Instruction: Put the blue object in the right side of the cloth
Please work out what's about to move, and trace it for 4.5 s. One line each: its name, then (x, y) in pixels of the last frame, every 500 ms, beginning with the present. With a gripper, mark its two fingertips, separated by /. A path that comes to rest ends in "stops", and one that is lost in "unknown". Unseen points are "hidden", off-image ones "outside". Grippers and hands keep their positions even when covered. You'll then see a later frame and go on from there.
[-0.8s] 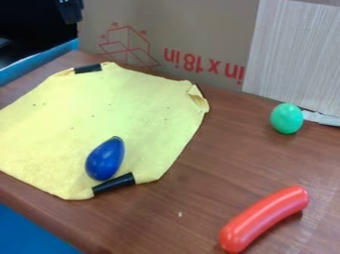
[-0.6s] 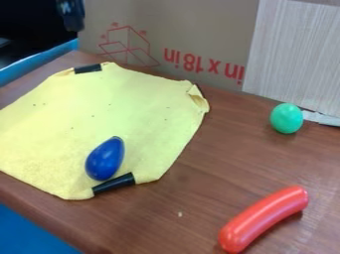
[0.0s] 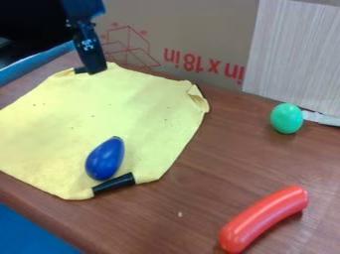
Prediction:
blue egg-shaped toy: (105, 158) (105, 158) (105, 158) (105, 158) (106, 158) (106, 159) (116, 153) (151, 136) (184, 140) (214, 151)
black robot gripper: (90, 69)/(98, 72) (95, 81)/(116, 89) (99, 100)/(130, 107) (98, 124)/(133, 133) (95, 140)/(128, 149) (93, 153)/(123, 162) (106, 148)/(132, 159) (145, 131)/(167, 144) (178, 136)/(202, 151) (206, 148)/(233, 166)

